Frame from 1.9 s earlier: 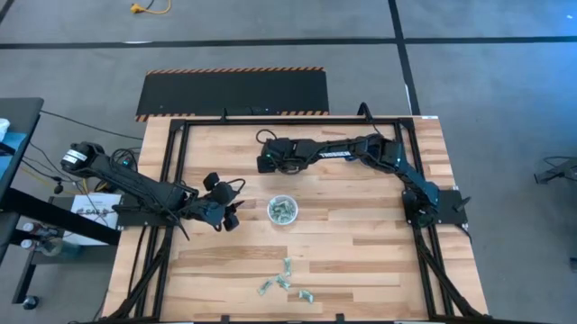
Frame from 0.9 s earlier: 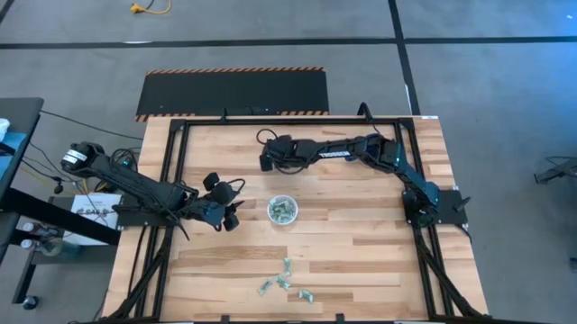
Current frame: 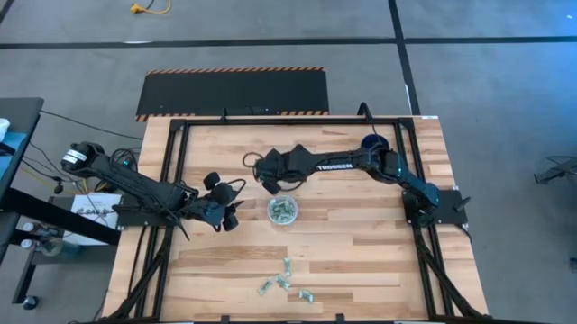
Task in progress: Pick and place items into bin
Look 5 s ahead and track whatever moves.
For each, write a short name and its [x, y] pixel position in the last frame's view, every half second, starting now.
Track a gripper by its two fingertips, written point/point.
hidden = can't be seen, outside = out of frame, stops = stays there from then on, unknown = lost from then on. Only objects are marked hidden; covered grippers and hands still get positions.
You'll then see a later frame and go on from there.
robot's right gripper: [284, 167]/[284, 167] [293, 183]/[293, 183] [294, 201]/[294, 201] [291, 204]/[292, 199] [296, 189]/[300, 183] [317, 212]/[321, 207] [291, 175]/[296, 172] [287, 164]/[292, 162] [283, 164]/[295, 162] [285, 161]/[297, 159] [284, 159]/[296, 158]

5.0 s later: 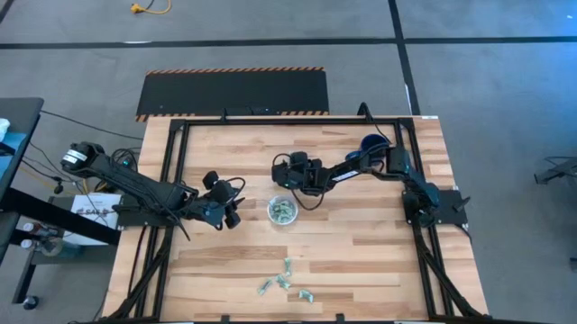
green wrapped candy: hidden hidden hidden [283, 167] hidden hidden [290, 212] stops
robot's left gripper: [240, 190]/[245, 197] [240, 190]/[245, 197] [240, 190]/[245, 197] [240, 190]/[245, 197] [240, 190]/[245, 197] [240, 189]/[245, 197] [240, 189]/[244, 196] [240, 189]/[244, 196] [242, 193]/[246, 200] [258, 235]/[257, 244] [263, 261]/[262, 271]
robot's right gripper: [284, 159]/[296, 158] [289, 159]/[292, 159] [287, 162]/[287, 162] [283, 169]/[284, 169] [283, 213]/[283, 213] [287, 208]/[287, 208] [289, 207]/[289, 207] [288, 212]/[289, 207] [306, 203]/[309, 196] [337, 204]/[341, 199] [331, 201]/[334, 196]

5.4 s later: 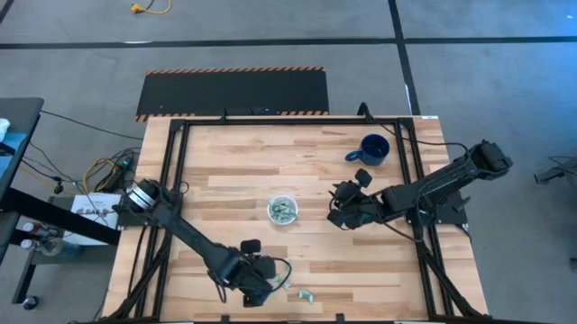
robot's left gripper: [262, 270]/[262, 280] [262, 279]/[264, 288] [262, 281]/[263, 290] [261, 285]/[263, 294] [261, 286]/[262, 288] [265, 250]/[265, 250] [274, 200]/[274, 200] [274, 202]/[274, 202] [275, 204]/[275, 204] [275, 203]/[276, 208] [272, 211]/[273, 220]
robot's right gripper: [329, 191]/[333, 186] [328, 189]/[332, 184] [327, 188]/[331, 183] [326, 190]/[330, 185] [326, 191]/[330, 186] [326, 191]/[329, 186] [326, 195]/[329, 189] [327, 197]/[330, 191] [326, 197]/[330, 191] [325, 208]/[327, 202] [312, 231]/[313, 225]

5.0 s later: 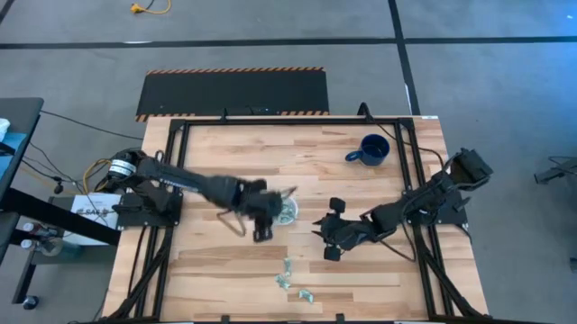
green wrapped candy: [288, 266] [288, 266] hidden hidden hidden hidden hidden hidden [289, 211] stops
robot's left gripper: [272, 211]/[273, 220] [290, 261]/[287, 270] [288, 259]/[284, 267] [288, 262]/[282, 268] [290, 261]/[284, 268] [289, 260]/[284, 266] [287, 263]/[287, 264] [285, 230]/[285, 230] [279, 203]/[279, 203] [277, 206]/[277, 207] [272, 207]/[273, 214]
robot's right gripper: [312, 231]/[313, 225] [315, 225]/[316, 218] [317, 223]/[318, 217] [321, 217]/[323, 212] [322, 219]/[324, 213] [322, 219]/[324, 213] [322, 219]/[324, 213] [322, 219]/[324, 213] [323, 224]/[325, 217] stops

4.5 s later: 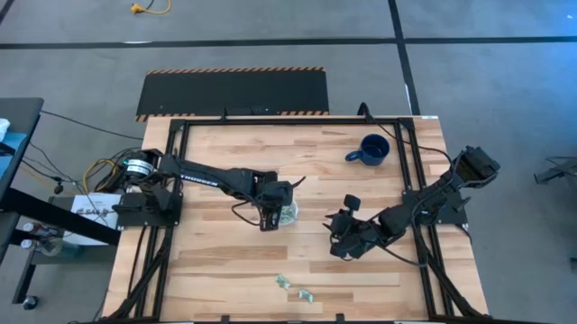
green wrapped candy: [282, 282] [282, 282] [282, 282] hidden hidden hidden hidden hidden hidden [286, 209] [284, 212]
robot's left gripper: [277, 206]/[277, 207] [272, 207]/[273, 214] [272, 250]/[270, 259] [284, 277]/[280, 286] [285, 273]/[280, 286] [284, 272]/[279, 285] [283, 277]/[280, 284] [280, 279]/[280, 280] [281, 224]/[281, 224] [278, 203]/[278, 203] [277, 207]/[277, 208]

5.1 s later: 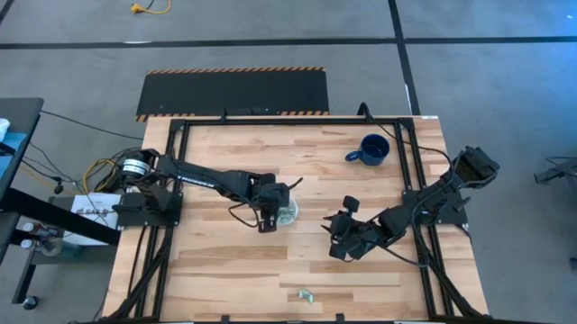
green wrapped candy: [306, 295] [306, 295] [306, 295] [306, 295] [306, 295] [306, 295] [306, 295] [307, 294] [312, 293] [299, 257] [286, 221]
robot's left gripper: [277, 207]/[277, 209] [272, 209]/[272, 216] [269, 210]/[270, 218] [269, 215]/[269, 223] [267, 218]/[267, 226] [267, 218]/[268, 226] [267, 218]/[267, 226] [267, 218]/[268, 226] [266, 218]/[266, 226] [261, 209]/[262, 218] [257, 205]/[258, 213]
robot's right gripper: [322, 225]/[323, 219] [322, 229]/[324, 222] [325, 267]/[324, 260] [315, 298]/[313, 291] [312, 299]/[309, 287] [310, 303]/[305, 287] [308, 304]/[304, 289] [312, 293]/[310, 285] [313, 286]/[313, 286] [307, 253]/[307, 252] [288, 215]/[288, 214]

